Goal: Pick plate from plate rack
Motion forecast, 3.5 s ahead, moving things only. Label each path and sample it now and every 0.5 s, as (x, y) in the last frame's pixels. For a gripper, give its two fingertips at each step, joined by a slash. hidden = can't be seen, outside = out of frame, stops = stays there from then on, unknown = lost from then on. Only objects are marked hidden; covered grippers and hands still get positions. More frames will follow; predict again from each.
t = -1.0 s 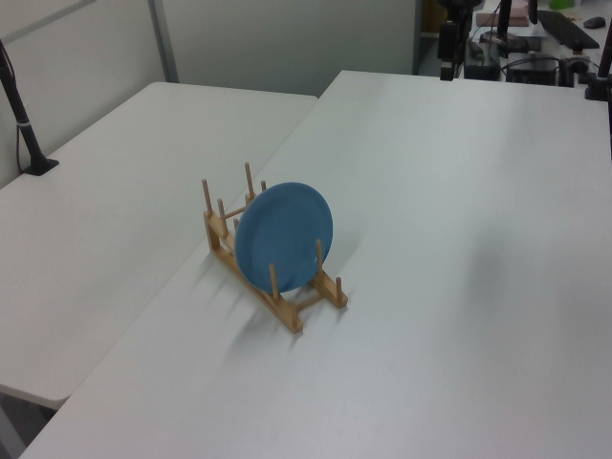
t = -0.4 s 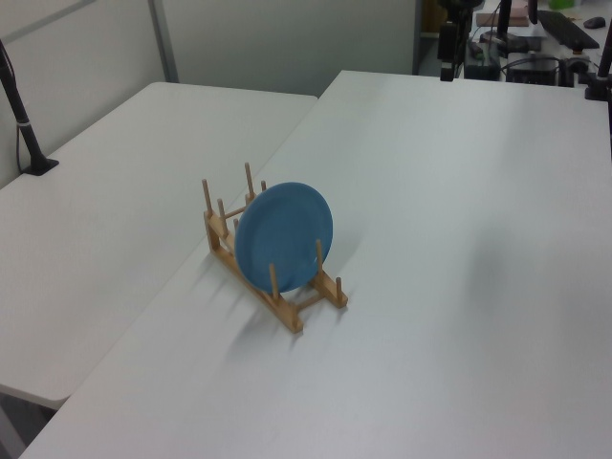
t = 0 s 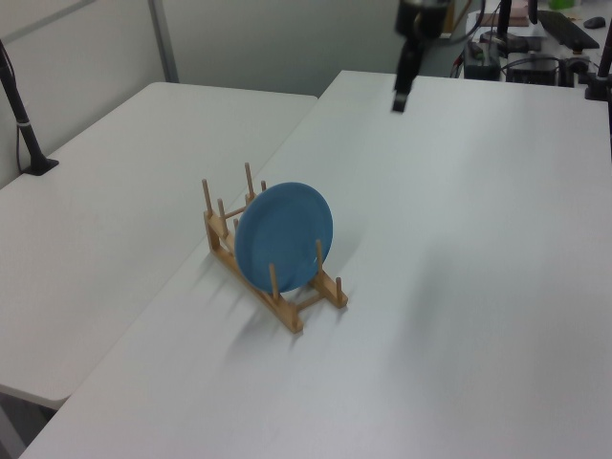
blue plate: (284, 237) (284, 237) (284, 237) (283, 232) (287, 173) (356, 156) (448, 187) (467, 221)
gripper: (403, 92)/(396, 114) (337, 154)/(331, 179) (320, 183)/(316, 200) (315, 189)/(314, 193) (312, 133)/(311, 135) (378, 116)/(377, 117) (443, 164)/(444, 165) (442, 181)/(445, 186)

